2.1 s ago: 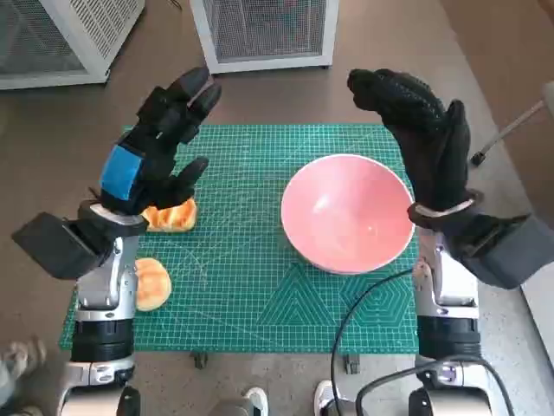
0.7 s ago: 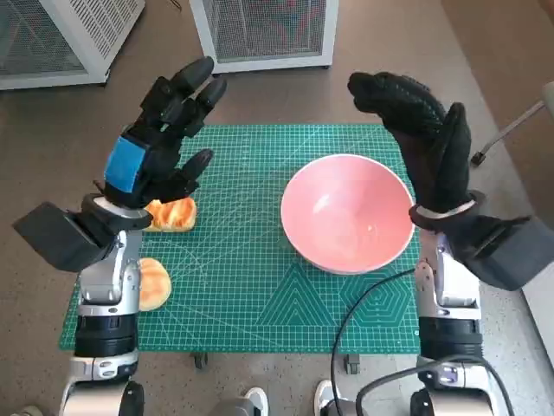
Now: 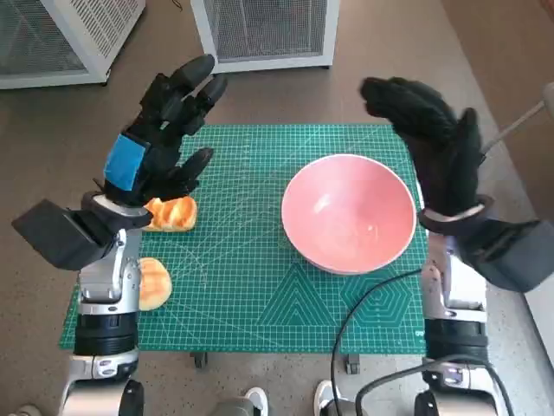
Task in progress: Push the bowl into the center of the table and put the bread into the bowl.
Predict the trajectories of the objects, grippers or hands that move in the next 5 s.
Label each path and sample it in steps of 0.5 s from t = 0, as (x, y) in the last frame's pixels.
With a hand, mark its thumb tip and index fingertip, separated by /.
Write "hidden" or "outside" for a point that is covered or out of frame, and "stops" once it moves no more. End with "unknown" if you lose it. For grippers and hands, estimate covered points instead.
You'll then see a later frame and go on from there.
pink bowl: (348, 214) (348, 214) (348, 214) (348, 214) (341, 217) (326, 217) (309, 217) (294, 217) stops
left robot hand: (210, 151)/(224, 79) (209, 151)/(221, 77) (209, 151)/(221, 77) (209, 154)/(220, 80) (204, 158)/(213, 85) (199, 160)/(209, 86) (195, 162)/(204, 87) (191, 163)/(202, 88) (189, 166)/(198, 90) (185, 170)/(193, 94) (179, 166)/(186, 88)
right robot hand: (470, 110)/(366, 84) (505, 119)/(422, 98) (509, 134)/(448, 120) (468, 156)/(426, 151) (436, 163)/(399, 161) (418, 153)/(381, 152) (403, 142)/(365, 141) (388, 137)/(351, 138) (384, 137)/(347, 138) (410, 126)/(367, 124) (457, 92)/(380, 73)

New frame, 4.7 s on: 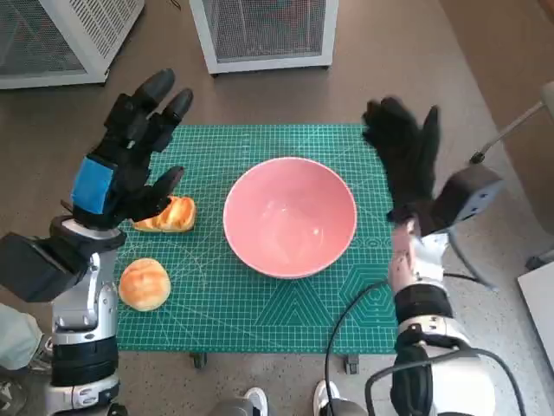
left robot hand: (181, 169)/(190, 91) (177, 164)/(183, 86) (177, 164)/(182, 86) (177, 179)/(164, 92) (145, 214)/(141, 107) (140, 225)/(153, 135) (138, 231)/(158, 147) (148, 236)/(165, 162) (159, 239)/(177, 177) (163, 236)/(182, 183) (162, 231)/(181, 184)
right robot hand: (435, 107)/(387, 100) (472, 82)/(375, 55) (481, 114)/(369, 76) (481, 117)/(369, 80) (482, 116)/(370, 79) (478, 117)/(369, 83) (477, 119)/(370, 86) (480, 119)/(372, 86) (484, 121)/(374, 86) (488, 123)/(376, 88) (490, 124)/(378, 89)

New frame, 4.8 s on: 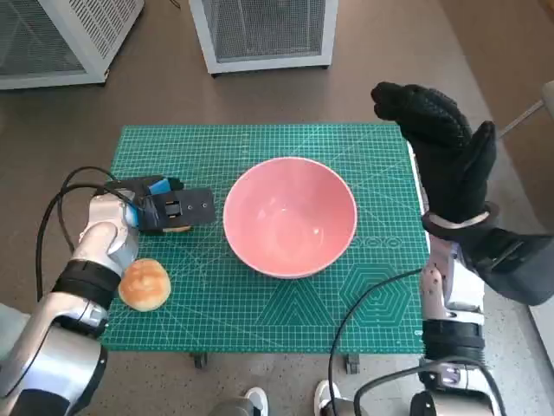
long ridged bread: (164, 213) (163, 210) (161, 202) (167, 174) (201, 166) (261, 188) (297, 208) (296, 226) (292, 234) stops
left robot hand: (162, 232)/(182, 185) (162, 230)/(179, 184) (162, 223)/(178, 178) (168, 197)/(187, 150) (199, 188)/(228, 143) (254, 206)/(297, 168) (283, 222)/(336, 181) (274, 233)/(332, 175) (261, 235)/(320, 160) (196, 246)/(237, 146) (128, 270)/(153, 156)
right robot hand: (489, 123)/(377, 88) (491, 125)/(378, 89) (492, 127)/(379, 90) (493, 127)/(380, 90) (495, 127)/(381, 90) (498, 127)/(384, 90) (501, 127)/(386, 91) (502, 127)/(387, 91) (499, 129)/(385, 93) (493, 132)/(379, 98) (490, 135)/(376, 102)

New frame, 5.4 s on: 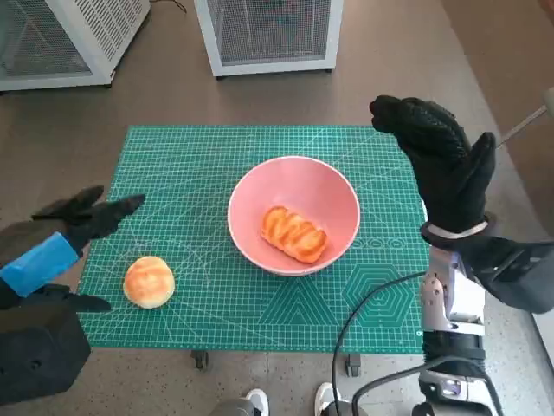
round bread bun: (145, 284) (145, 284) (145, 284) (145, 284) (145, 284) (145, 284) (145, 284) (144, 282) (151, 248) (197, 188) (270, 177)
left robot hand: (110, 307)/(144, 198) (118, 319)/(152, 222) (132, 319)/(164, 235) (135, 315)/(163, 242) (138, 310)/(163, 249) (141, 305)/(165, 255) (141, 302)/(166, 261) (138, 299)/(164, 259) (142, 268)/(170, 225) (185, 208)/(214, 161) (253, 193)/(292, 147)

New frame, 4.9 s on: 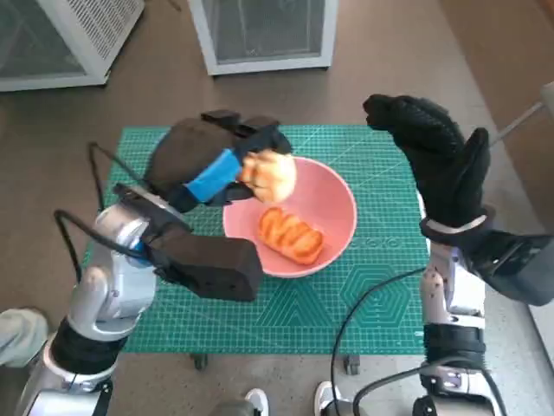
round bread bun: (267, 176) (281, 183) (295, 189) (301, 194) (292, 196) stops
left robot hand: (251, 192)/(289, 149) (263, 195)/(301, 140) (275, 198)/(314, 130) (268, 194)/(294, 111) (233, 179)/(226, 76) (206, 168)/(195, 72) (196, 163)/(190, 74) (201, 163)/(199, 72) (206, 163)/(206, 70) (210, 161)/(210, 69) (213, 160)/(214, 68)
right robot hand: (481, 130)/(370, 101) (488, 130)/(374, 100) (495, 130)/(379, 99) (499, 129)/(382, 97) (499, 128)/(383, 93) (492, 121)/(377, 85) (490, 111)/(372, 72) (493, 103)/(371, 63) (491, 100)/(370, 62) (489, 99)/(368, 62) (486, 97)/(366, 62)

